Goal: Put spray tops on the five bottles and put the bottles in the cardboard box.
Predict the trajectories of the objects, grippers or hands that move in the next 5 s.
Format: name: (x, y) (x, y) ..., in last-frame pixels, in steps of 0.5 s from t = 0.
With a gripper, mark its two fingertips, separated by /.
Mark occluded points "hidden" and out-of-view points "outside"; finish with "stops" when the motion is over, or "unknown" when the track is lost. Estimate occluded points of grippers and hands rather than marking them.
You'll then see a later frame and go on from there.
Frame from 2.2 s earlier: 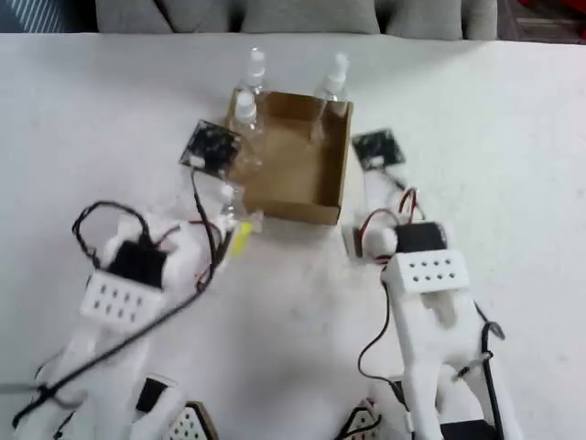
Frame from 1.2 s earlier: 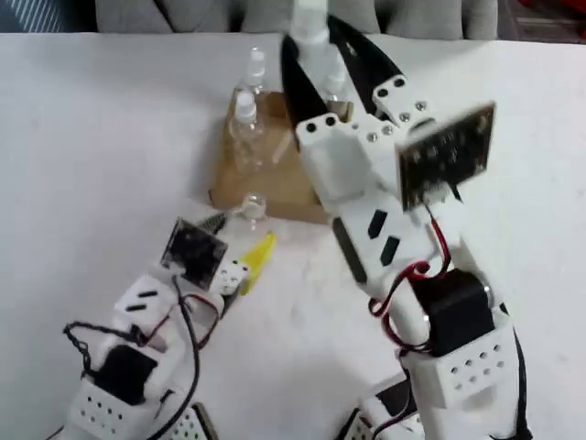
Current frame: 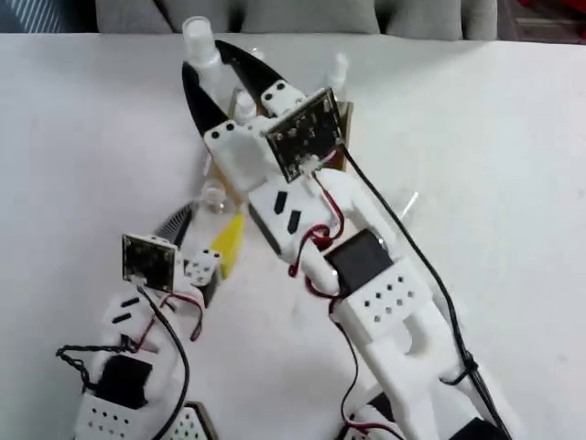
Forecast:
clear plastic bottle: (214, 225) (214, 225) (214, 225) (214, 225) (214, 225) (214, 225) (214, 225) (214, 225) (216, 222) (221, 208) (232, 196)
white spray top: (204, 55) (200, 96) (199, 137) (213, 173) (220, 178) (219, 179) (217, 177) (214, 175) (210, 171) (201, 155) (213, 145)
left gripper: (195, 202)/(242, 213) (196, 202)/(242, 213) (196, 203)/(242, 214) (196, 203)/(242, 214) (196, 203)/(242, 214) (195, 203)/(242, 214) (194, 203)/(241, 214) (194, 203)/(241, 214) (193, 198)/(241, 209) (190, 181)/(240, 188) (202, 174)/(253, 181)
right gripper: (185, 61)/(216, 40) (181, 102)/(209, 81) (182, 142)/(207, 122) (196, 175)/(223, 159) (218, 170)/(246, 160) (277, 149)/(287, 147) (273, 167)/(283, 164) (269, 184)/(278, 181) (268, 211)/(277, 207) (256, 258)/(264, 252) (236, 262)/(243, 255)

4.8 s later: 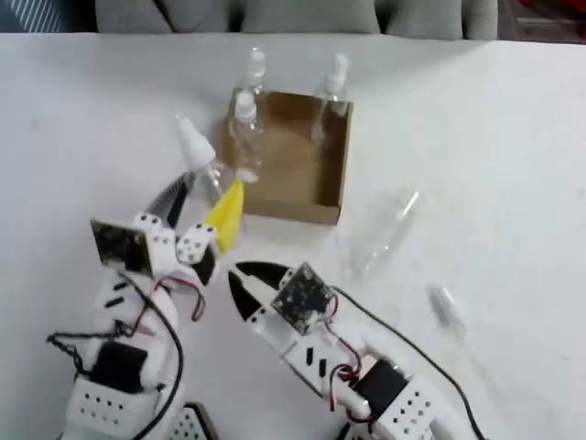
clear plastic bottle: (223, 197) (245, 194) (247, 197) (249, 199) (246, 193) (240, 180) (235, 163) (233, 153) (233, 154) (233, 159) (234, 165)
white spray top: (198, 147) (235, 143) (232, 149) (229, 157) (220, 158) (211, 147) (207, 126) (209, 113) (213, 114) (214, 119) (219, 125)
left gripper: (190, 172)/(240, 179) (221, 176)/(273, 183) (221, 177)/(273, 187) (221, 179)/(273, 190) (214, 176)/(267, 184) (207, 163)/(258, 168) (204, 144)/(250, 147) (206, 132)/(250, 134) (210, 134)/(253, 136) (211, 139)/(253, 142) (213, 147)/(254, 149)
right gripper: (229, 269)/(235, 264) (245, 250)/(254, 241) (248, 246)/(256, 238) (253, 241)/(262, 234) (261, 239)/(268, 234) (282, 241)/(289, 238) (323, 242)/(330, 241) (340, 243)/(347, 242) stops

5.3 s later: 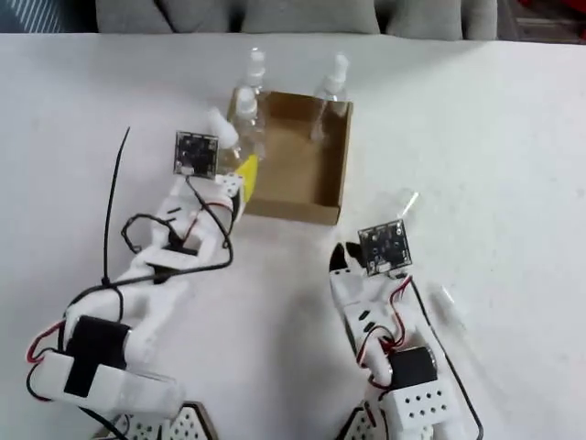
clear plastic bottle: (385, 231) (385, 231) (385, 231) (385, 231) (385, 231) (385, 231) (385, 231) (385, 231) (385, 231) (385, 231) (374, 252)
left gripper: (215, 151)/(255, 154) (215, 153)/(256, 156) (214, 154)/(265, 160) (211, 155)/(264, 161) (205, 165)/(269, 179) (199, 190)/(264, 204) (184, 214)/(250, 224) (166, 236)/(233, 241) (168, 258)/(213, 263) (171, 267)/(192, 274) (171, 267)/(191, 274)
right gripper: (340, 243)/(347, 242) (340, 243)/(347, 242) (340, 243)/(347, 242) (340, 243)/(347, 242) (340, 243)/(347, 242) (340, 243)/(347, 242) (362, 237)/(370, 236) (390, 229)/(398, 229) (412, 193)/(423, 194) (427, 189)/(445, 189) (410, 234)/(434, 231)

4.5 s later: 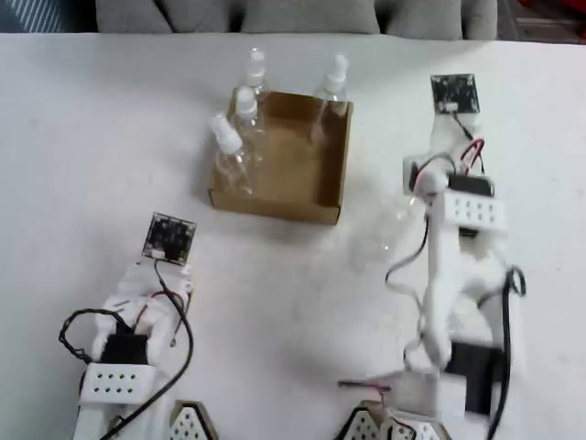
clear plastic bottle: (385, 231) (374, 252) (374, 255) (375, 258) (369, 261) (360, 264) (355, 264) (367, 264) (419, 266) hidden hidden
right gripper: (427, 189)/(445, 189) (410, 234)/(434, 231) (406, 254)/(426, 238) (401, 274)/(419, 245) (387, 289)/(398, 248) (368, 297)/(372, 249) (356, 290)/(359, 246) (360, 279)/(366, 244) (416, 270)/(431, 240) (491, 284)/(512, 257) (538, 290)/(562, 266)

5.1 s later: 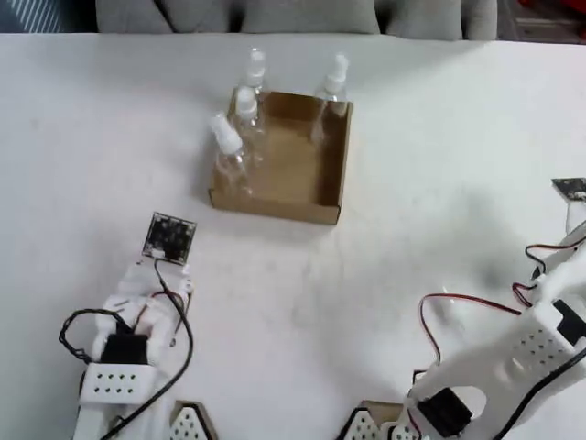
left gripper: (171, 267)/(191, 274) (171, 267)/(191, 274) (171, 267)/(191, 274) (171, 267)/(191, 274) (177, 266)/(197, 274) (206, 261)/(222, 269) (315, 273)/(325, 281) (416, 291)/(424, 299) (445, 300)/(470, 311) (445, 303)/(478, 308) (443, 305)/(480, 301)
right gripper: (539, 290)/(563, 266) (549, 306)/(572, 282) (542, 305)/(564, 281) (530, 299)/(552, 275) (526, 296)/(548, 272) outside outside outside outside outside outside

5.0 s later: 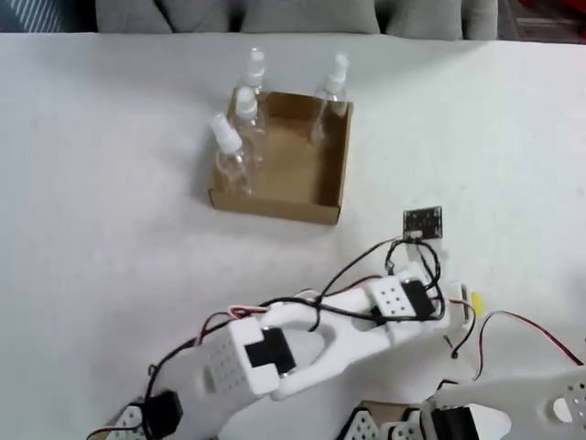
clear plastic bottle: hidden hidden hidden hidden hidden hidden hidden hidden hidden (321, 216) (305, 235)
white spray top: hidden hidden hidden hidden hidden hidden hidden (194, 238) (198, 225) (201, 198) (151, 143)
left gripper: (443, 305)/(480, 301) (445, 306)/(468, 302) (408, 271)/(425, 273) (346, 239)/(361, 245) (295, 234)/(311, 239) (257, 234)/(275, 237) (225, 233)/(244, 236) (192, 233)/(213, 235) (192, 219)/(215, 219) (190, 194)/(216, 192) (136, 131)/(171, 130)
right gripper: outside outside outside outside (522, 244)/(554, 244) (488, 225)/(521, 225) (431, 194)/(467, 193) (374, 162)/(412, 161) (330, 182)/(371, 172) (293, 205)/(336, 190) (274, 228)/(315, 210)

